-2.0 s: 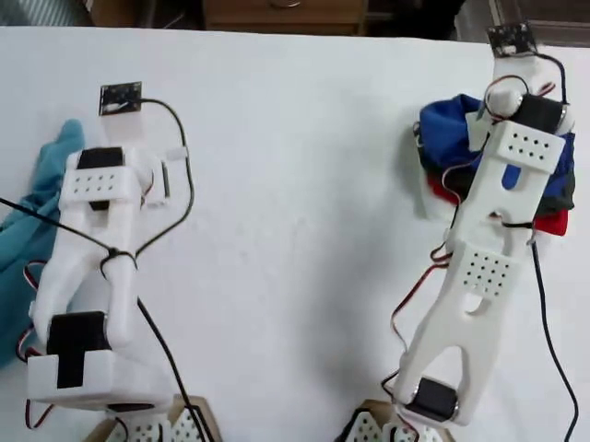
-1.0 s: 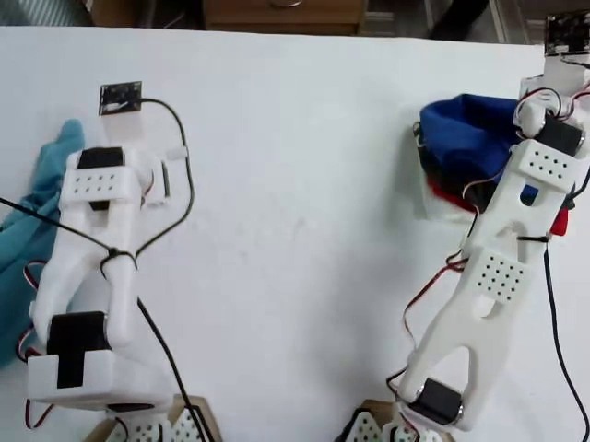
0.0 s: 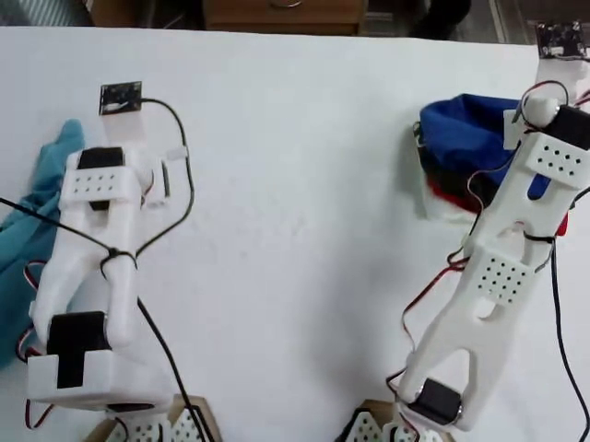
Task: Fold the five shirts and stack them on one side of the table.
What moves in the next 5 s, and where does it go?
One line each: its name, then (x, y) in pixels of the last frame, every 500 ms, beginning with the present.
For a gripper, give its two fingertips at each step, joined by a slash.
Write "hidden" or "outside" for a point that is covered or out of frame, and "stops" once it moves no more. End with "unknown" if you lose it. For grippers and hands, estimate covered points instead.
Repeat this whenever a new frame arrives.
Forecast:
left gripper: (147, 192)/(135, 192) (147, 192)/(135, 192) (147, 192)/(135, 192) (145, 191)/(132, 191) (141, 189)/(129, 190) (141, 209)/(129, 209) (148, 245)/(136, 244) (157, 264)/(144, 263) (164, 271)/(151, 269) stops
right gripper: (516, 138)/(549, 142) (528, 125)/(545, 127) (538, 112)/(550, 114) (528, 113)/(545, 117) (505, 114)/(529, 119) (467, 123)/(496, 126) (437, 138)/(458, 138) (436, 143)/(449, 142) (454, 139)/(470, 139) (480, 137)/(502, 138) (505, 134)/(534, 137)

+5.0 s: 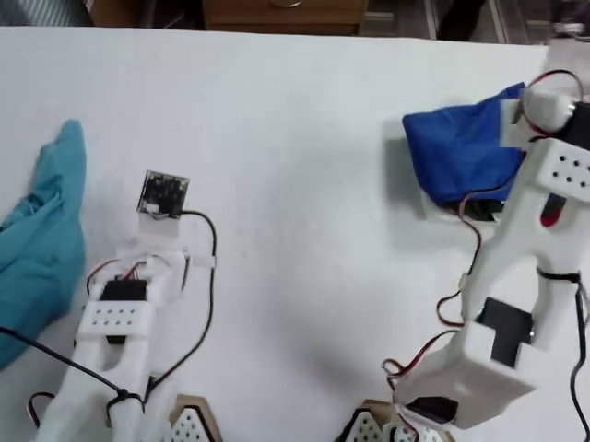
royal blue shirt: (488, 148) (493, 153) (498, 157) stops
right gripper: (505, 134)/(534, 137) (522, 154)/(545, 159) (539, 173)/(557, 180) (534, 162)/(552, 170) (528, 151)/(546, 159) (525, 138)/(543, 145) (533, 116)/(550, 122) (535, 108)/(551, 115) (520, 137)/(536, 145) (529, 124)/(545, 132) (527, 114)/(542, 121)

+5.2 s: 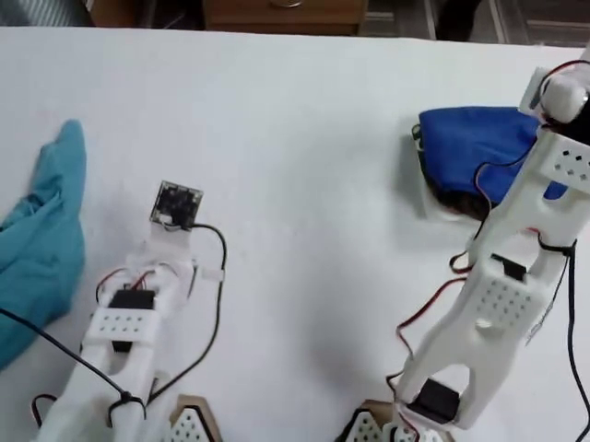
teal shirt: (33, 252) (33, 252) (33, 252) (33, 252) (33, 252) (33, 252) (33, 252) (33, 252) (34, 252) (35, 252) (60, 243)
left gripper: (171, 281)/(159, 278) (171, 281)/(159, 278) (171, 281)/(159, 278) (171, 281)/(159, 278) (171, 281)/(159, 278) (171, 281)/(159, 278) (145, 267)/(131, 266) (72, 268)/(46, 275) (37, 280)/(10, 289) (31, 283)/(13, 288) (67, 260)/(56, 261)
right gripper: (525, 110)/(540, 117) (480, 152)/(497, 154) (449, 197)/(465, 196) (422, 243)/(436, 240) (395, 289)/(407, 284) (379, 289)/(391, 284) (372, 289)/(384, 285) stops

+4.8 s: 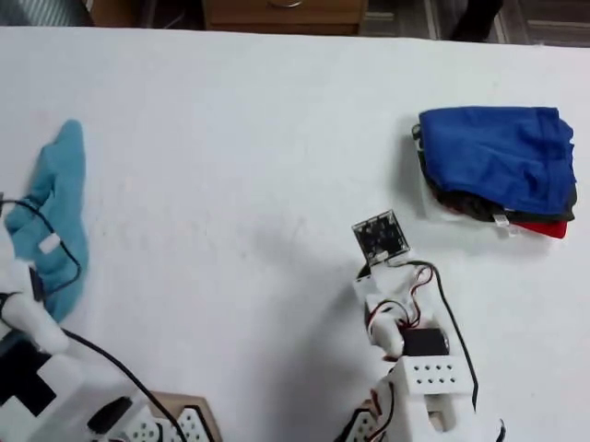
teal shirt: (35, 252) (97, 229) (156, 218) (188, 223) (185, 221) (185, 221) (188, 212) (191, 203) (198, 199) (209, 197) (220, 195)
left gripper: (27, 285)/(16, 288) (128, 221)/(117, 220) (201, 182)/(179, 175) (182, 192)/(145, 180) (95, 219)/(66, 216) (33, 265)/(16, 264) outside outside outside outside (132, 239)/(103, 225)
right gripper: (372, 289)/(384, 285) (372, 289)/(384, 285) (372, 289)/(384, 285) (370, 281)/(383, 276) (344, 264)/(359, 254) (232, 254)/(253, 229) (250, 219)/(266, 202) (267, 184)/(279, 174) (290, 165)/(305, 158) (318, 158)/(337, 150) (346, 150)/(370, 142)

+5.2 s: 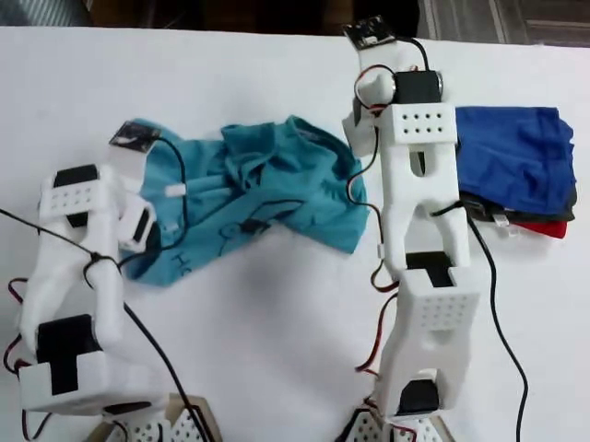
left gripper: (132, 239)/(103, 225) (154, 222)/(121, 208) (165, 239)/(131, 221) (150, 244)/(132, 233) (150, 251)/(138, 244) (156, 252)/(127, 234) (155, 251)/(122, 230) (155, 253)/(124, 232) (155, 254)/(126, 234) (147, 237)/(118, 216) (148, 239)/(114, 217)
right gripper: (357, 147)/(383, 139) (346, 151)/(370, 143) stops

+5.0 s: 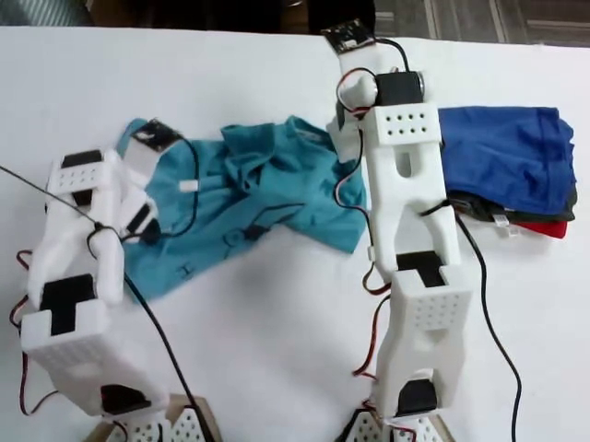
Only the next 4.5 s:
teal shirt: (224, 196) (222, 197) (219, 196) (219, 196) (219, 197) (216, 202) (215, 205) stops
left gripper: (148, 239)/(114, 217) (139, 248)/(120, 232) (132, 233)/(121, 225) (132, 226)/(121, 217) (127, 223)/(116, 214) (119, 230)/(108, 223) (118, 244)/(102, 231) (129, 264)/(102, 242) (133, 274)/(106, 252) (132, 274)/(105, 251)

